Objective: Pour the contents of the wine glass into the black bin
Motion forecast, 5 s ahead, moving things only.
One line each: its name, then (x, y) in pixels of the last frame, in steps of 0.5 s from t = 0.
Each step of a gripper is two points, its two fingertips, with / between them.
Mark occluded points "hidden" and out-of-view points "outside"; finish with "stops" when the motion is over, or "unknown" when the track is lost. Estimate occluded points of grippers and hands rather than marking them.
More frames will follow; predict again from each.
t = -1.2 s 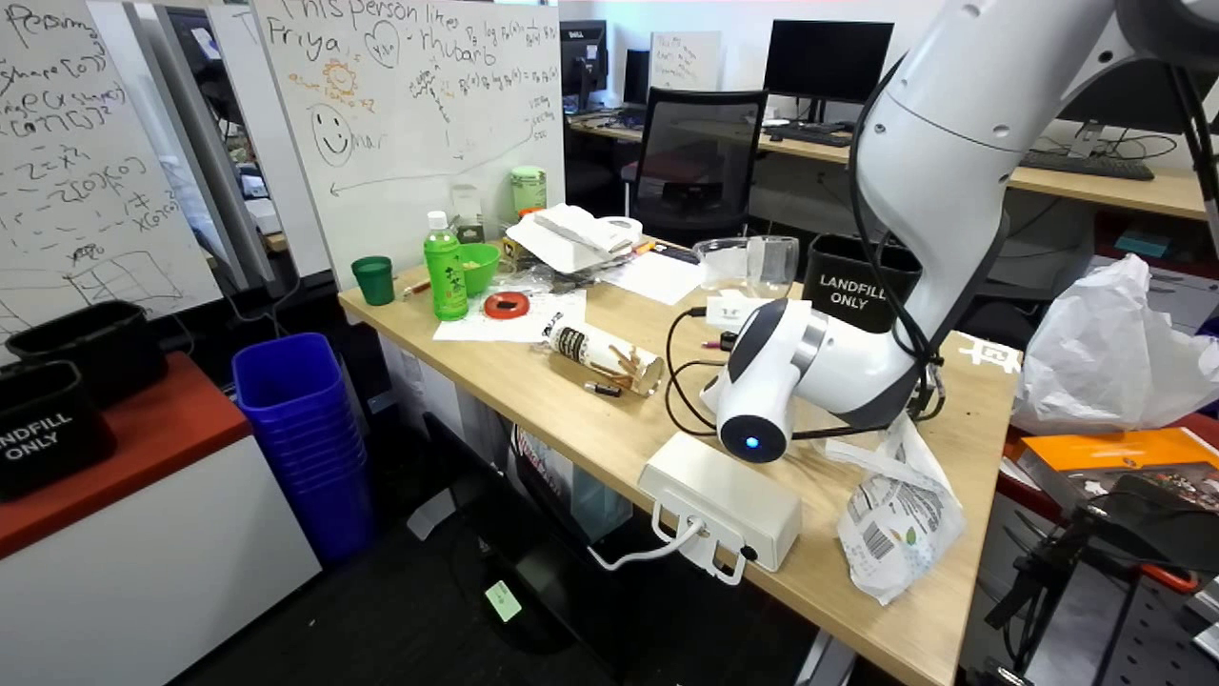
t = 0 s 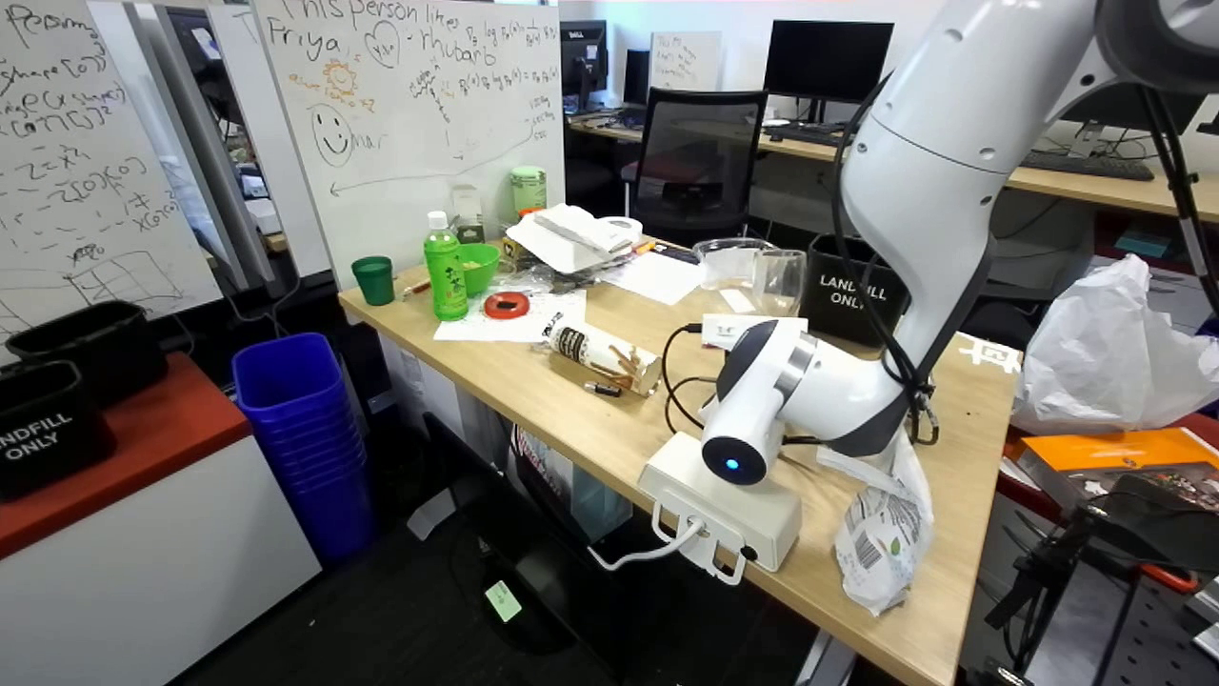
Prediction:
gripper: (772, 339)/(780, 339) (776, 342)/(784, 343) (776, 341)/(784, 342) (774, 341)/(786, 342) (761, 341)/(797, 345) (760, 341)/(798, 345) (744, 333)/(799, 339) (737, 329)/(792, 335) (737, 337)/(792, 343) (736, 340)/(791, 345) (730, 353)/(786, 354)

